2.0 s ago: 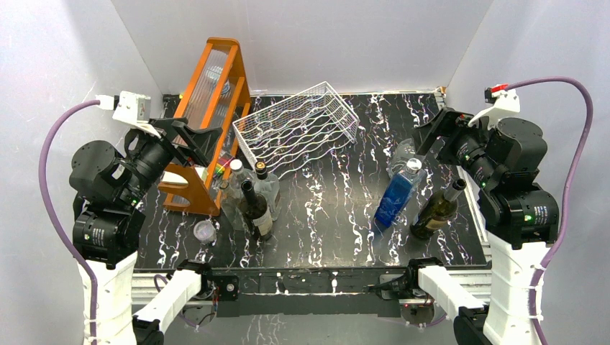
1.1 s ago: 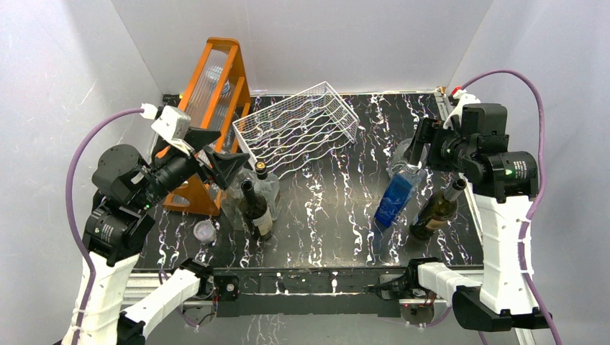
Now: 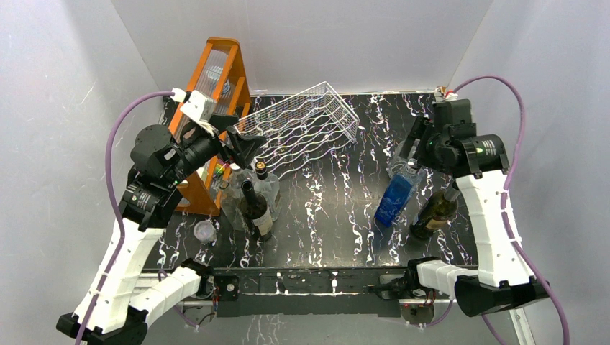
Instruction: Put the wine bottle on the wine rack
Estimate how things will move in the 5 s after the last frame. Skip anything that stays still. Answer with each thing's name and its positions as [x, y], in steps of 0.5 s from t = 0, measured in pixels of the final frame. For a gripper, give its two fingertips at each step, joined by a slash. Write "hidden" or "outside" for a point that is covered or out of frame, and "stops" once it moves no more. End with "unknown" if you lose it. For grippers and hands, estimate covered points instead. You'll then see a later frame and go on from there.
blue square glass bottle: [396, 197] [396, 197] [396, 197] [394, 196] [388, 193] [375, 188] [375, 186] [369, 183] [357, 172] [355, 162] [341, 159]
robot's left gripper: [238, 118]/[265, 136] [234, 122]/[262, 138] [234, 123]/[262, 139] [233, 123]/[262, 139] [234, 123]/[262, 139] [237, 123]/[265, 140] [238, 124]/[265, 140] [247, 124]/[272, 142] [290, 120]/[306, 138] [334, 137]/[345, 165] [331, 147]/[338, 177]
robot's right gripper: [403, 154]/[429, 164] [394, 161]/[425, 170] [399, 168]/[431, 177] [394, 172]/[423, 180] [380, 167]/[407, 170] [364, 168]/[393, 164] [370, 168]/[393, 167] [364, 165]/[387, 164] [363, 148]/[383, 150] [368, 143]/[386, 147] [359, 140]/[374, 144]

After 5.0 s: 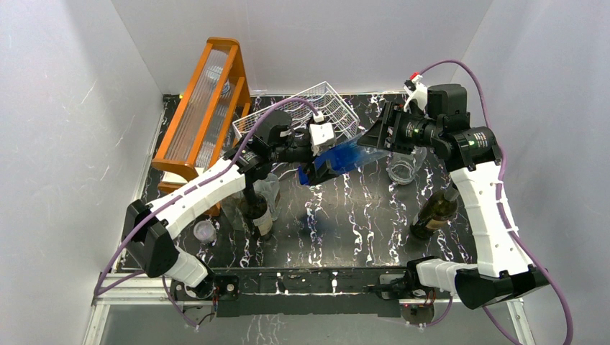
blue square glass bottle: [341, 159] [335, 160] [336, 157] [338, 147] [335, 149] [333, 147] [332, 146] [332, 144] [341, 147] [363, 153] [363, 166]
robot's left gripper: [332, 145]/[339, 175] [332, 156]/[335, 175] [328, 149]/[332, 169] [325, 133]/[326, 153] [333, 132]/[330, 149] [334, 132]/[330, 148] [334, 132]/[330, 148] [335, 131]/[330, 147] [337, 121]/[333, 149] [318, 105]/[323, 136] [282, 99]/[310, 128]
robot's right gripper: [359, 140]/[375, 144] [356, 141]/[370, 144] [356, 140]/[376, 140] [370, 127]/[395, 121] [354, 148]/[375, 142] [349, 166]/[366, 160] [346, 166]/[363, 160] [345, 167]/[361, 161] [351, 161]/[369, 156] [367, 169]/[387, 166] [365, 186]/[384, 183]

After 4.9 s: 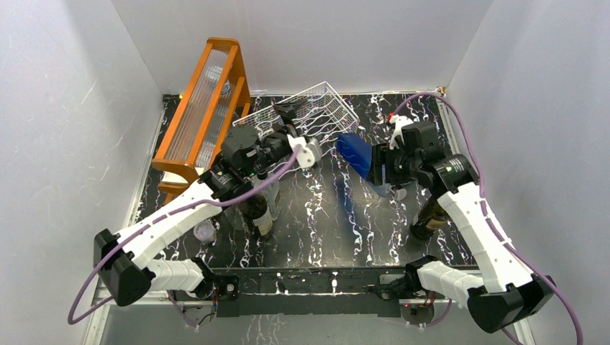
blue square glass bottle: [365, 163] [358, 174] [354, 173] [352, 168] [349, 165] [345, 158] [340, 149] [337, 142] [332, 134] stops
robot's left gripper: [307, 101]/[321, 135] [273, 104]/[303, 129] [271, 114]/[300, 134] [270, 118]/[300, 137] [269, 119]/[298, 138] [267, 120]/[297, 138] stops
robot's right gripper: [368, 176]/[388, 174] [363, 188]/[380, 185] [357, 188]/[374, 185] [357, 188]/[374, 184] [353, 182]/[370, 177] [349, 177]/[365, 172] [343, 166]/[359, 161] [339, 156]/[354, 151] [334, 150]/[349, 144] [334, 147]/[349, 141] [335, 143]/[353, 135]

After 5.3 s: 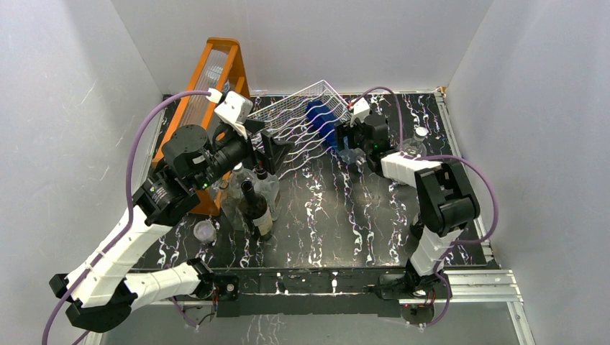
dark wine bottle with cream label: [257, 213] [257, 213] [257, 213] [257, 213] [257, 213] [257, 213] [258, 214] [266, 218] [278, 218] [285, 215] [297, 200]
clear bottle with black and gold label: [267, 193] [267, 193] [267, 193] [267, 193] [267, 193] [267, 193] [269, 193] hidden hidden [319, 202] [319, 202]
robot's left gripper: [265, 124]/[294, 142] [262, 125]/[291, 144] [261, 131]/[290, 151] [257, 108]/[289, 120] [244, 96]/[275, 102] [235, 98]/[267, 103] [229, 100]/[262, 104] [231, 101]/[263, 107] [232, 101]/[264, 108] [234, 101]/[266, 109] [238, 113]/[268, 123]
robot's right gripper: [336, 135]/[355, 127] [346, 125]/[367, 119] [348, 134]/[369, 127] [293, 187]/[305, 169] [260, 200]/[272, 179] [245, 199]/[259, 178] [237, 198]/[251, 176] [258, 195]/[263, 186] [263, 194]/[268, 185] [271, 188]/[278, 180] [293, 162]/[302, 156]

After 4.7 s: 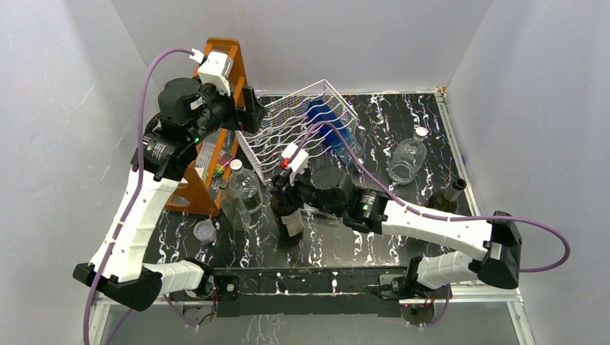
dark wine bottle with cream label: [288, 214] [303, 189] [329, 151] [329, 145] [322, 148] [318, 148] [312, 134] [310, 129] [304, 133] stops
robot's left gripper: [234, 101]/[266, 109] [238, 113]/[268, 122] [269, 127]/[290, 143] [302, 139]/[318, 157] [310, 143]/[323, 162] [316, 146]/[325, 166] [319, 146]/[326, 164] [306, 127]/[316, 149] [299, 114]/[305, 139] [305, 116]/[305, 138] [311, 118]/[309, 138]
robot's right gripper: [271, 188]/[277, 181] [292, 164]/[300, 158] [335, 111]/[345, 110] [343, 98]/[352, 98] [334, 102]/[343, 102] [332, 101]/[340, 101] [335, 102]/[343, 102] [339, 112]/[360, 109] [350, 106]/[376, 99] [335, 151]/[356, 140] [333, 163]/[347, 153]

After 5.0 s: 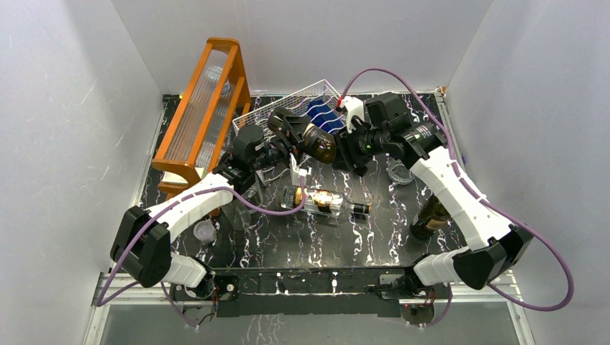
dark wine bottle with cream label: [306, 137] [305, 137] [311, 136] [336, 118] [337, 150] [338, 165] [335, 171] [328, 169] [322, 164] [319, 150] [314, 141]
robot's left gripper: [311, 120]/[309, 139] [311, 120]/[308, 140] [312, 119]/[309, 140] [308, 110]/[308, 139] [286, 105]/[302, 137] [262, 113]/[290, 134] [262, 126]/[288, 146] [262, 129]/[288, 151] stops
robot's right gripper: [332, 166]/[342, 159] [332, 170]/[341, 164] [334, 170]/[342, 165] [351, 158]/[361, 154] [355, 178]/[364, 174] [358, 199]/[367, 196] [353, 203]/[361, 200] [345, 200]/[353, 197] [335, 193]/[343, 189] [328, 178]/[336, 176] [322, 171]/[329, 169]

